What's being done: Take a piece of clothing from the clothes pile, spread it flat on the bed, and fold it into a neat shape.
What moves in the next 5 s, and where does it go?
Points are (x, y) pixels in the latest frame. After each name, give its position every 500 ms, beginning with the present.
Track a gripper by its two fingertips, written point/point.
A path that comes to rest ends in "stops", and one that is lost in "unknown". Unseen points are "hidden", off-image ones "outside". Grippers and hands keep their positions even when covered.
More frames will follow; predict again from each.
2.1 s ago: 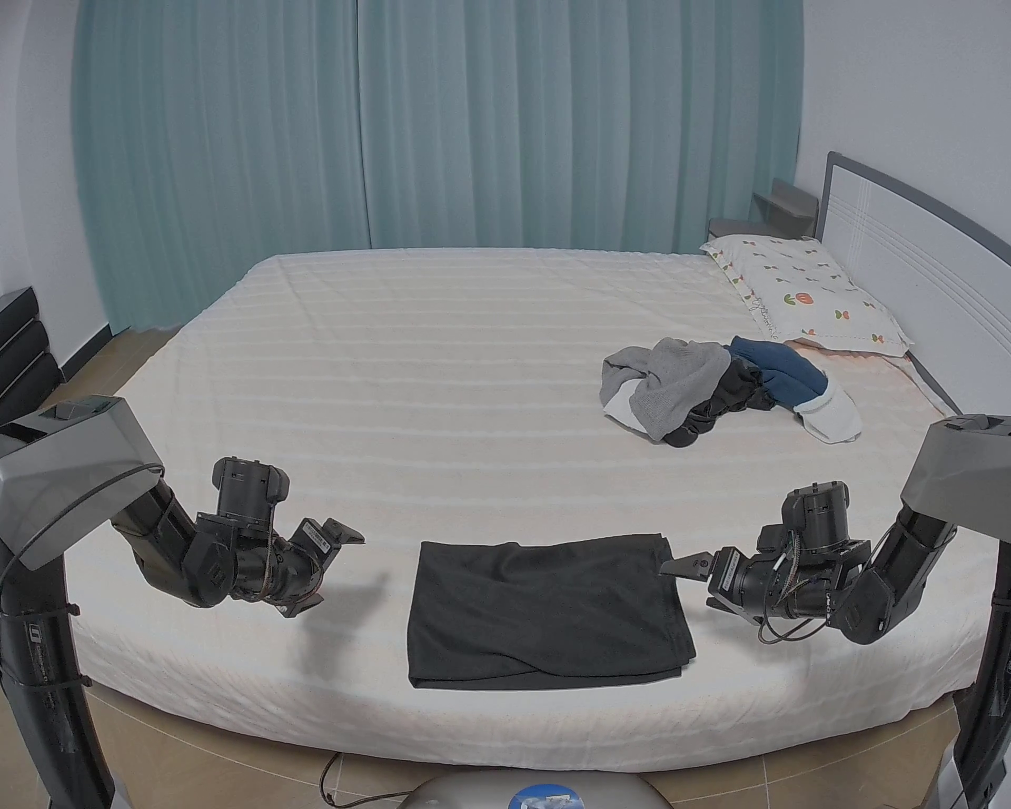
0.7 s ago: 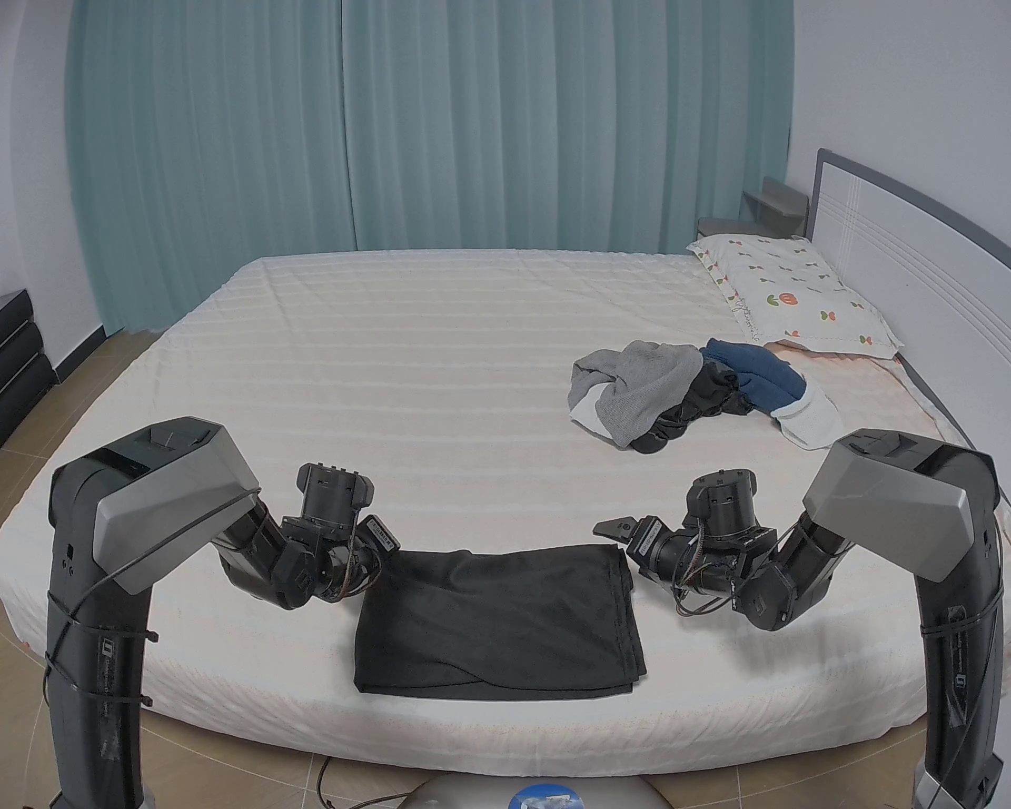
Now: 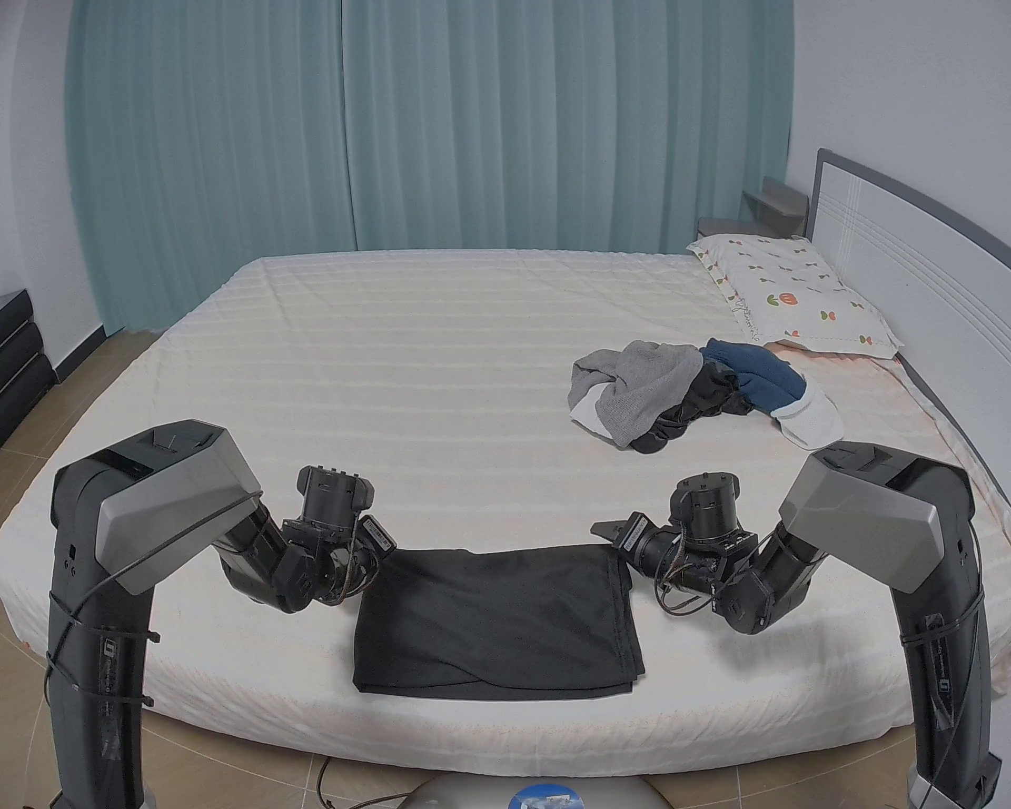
robot's left gripper: (370, 553)/(372, 551) (369, 552)/(372, 550) (357, 564)/(385, 539) (346, 587)/(392, 540) stops
robot's right gripper: (597, 521)/(624, 545) (623, 530)/(625, 532) (618, 521)/(633, 536) (616, 533)/(664, 568) (613, 617)/(670, 638) (635, 638)/(640, 640) (648, 649)/(651, 650) (653, 652)/(656, 653) (629, 637)/(677, 648) (619, 541)/(663, 575) (596, 523)/(639, 558)

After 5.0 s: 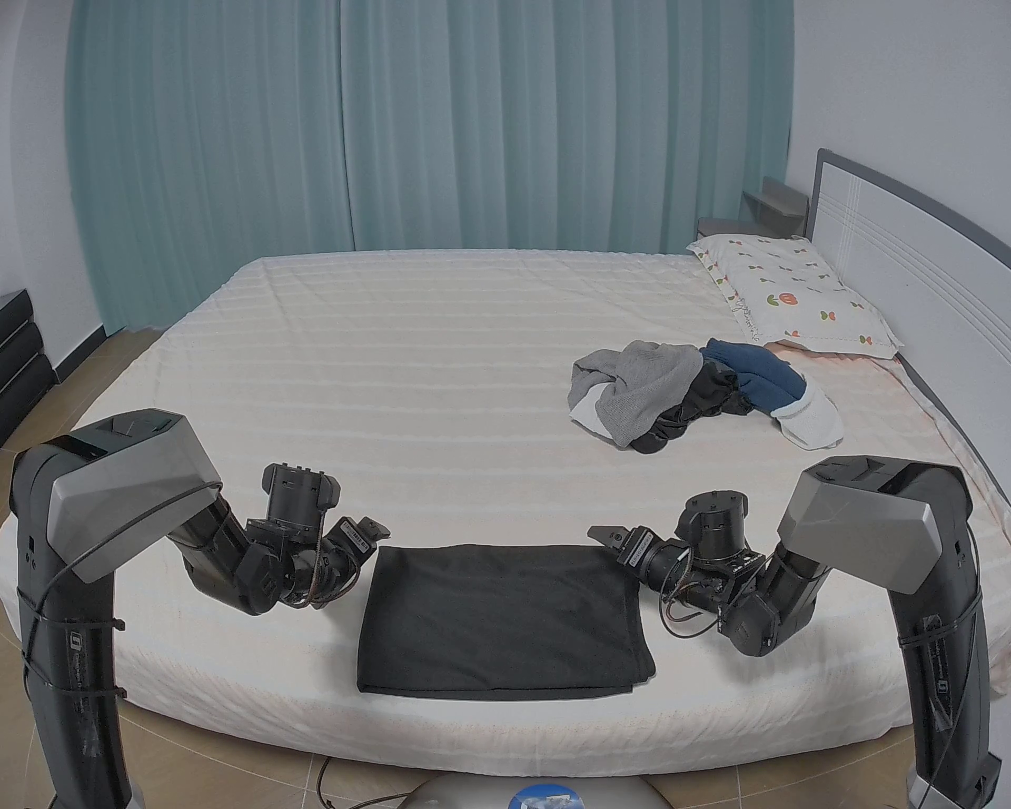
robot's left gripper: (340, 584)/(385, 535) (341, 583)/(386, 534) (340, 584)/(385, 535) (342, 586)/(388, 538) (358, 602)/(411, 574) (363, 606)/(415, 579) (382, 595)/(386, 593) (380, 597)/(383, 595) (374, 593)/(377, 592) stops
robot's right gripper: (596, 523)/(639, 558) (614, 536)/(629, 548) (632, 537)/(634, 539) (621, 524)/(661, 560) (624, 539)/(662, 574) stops

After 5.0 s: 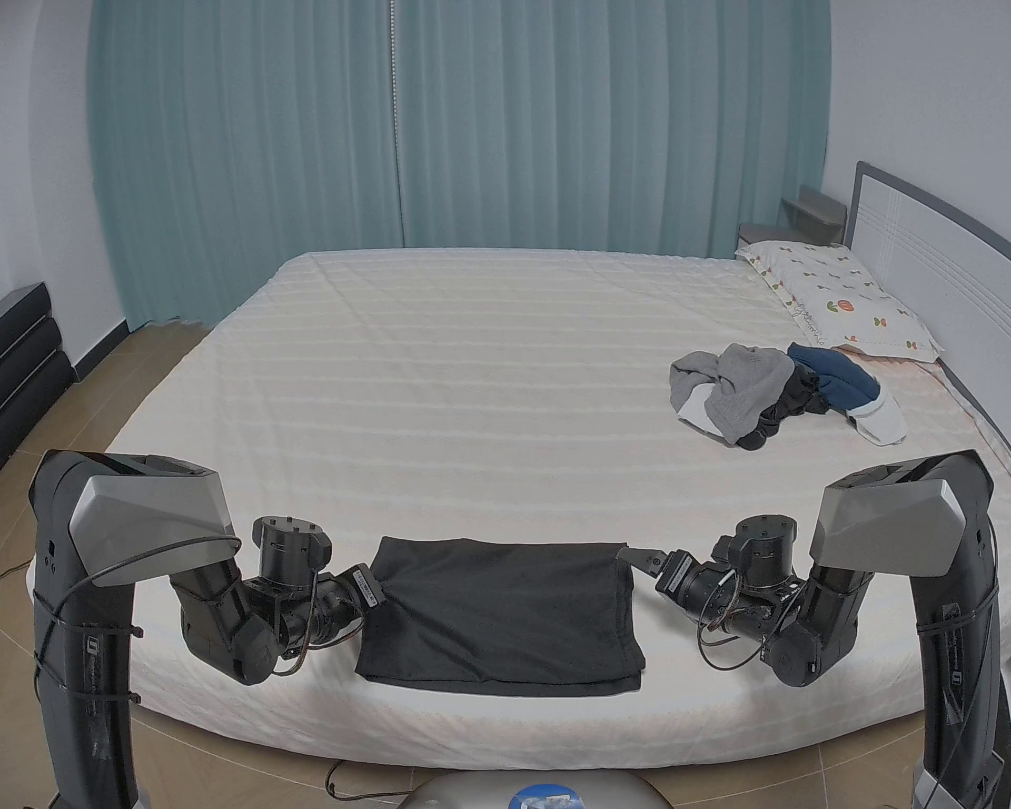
robot's left gripper: (370, 587)/(374, 585) (371, 587)/(374, 585) (374, 593)/(377, 591) (347, 610)/(403, 581) (318, 572)/(375, 542) (261, 501)/(329, 475) (156, 463)/(231, 438) (45, 552)/(113, 544) outside/(30, 611) outside/(34, 652) (39, 667)/(103, 698)
robot's right gripper: (625, 545)/(663, 580) (623, 547)/(662, 581) (622, 548)/(661, 582) (623, 546)/(662, 580) (636, 539)/(685, 562) (692, 504)/(751, 517) (804, 483)/(869, 477) (934, 524)/(993, 510) (961, 644)/outside (974, 669)/outside (955, 674)/(1008, 641)

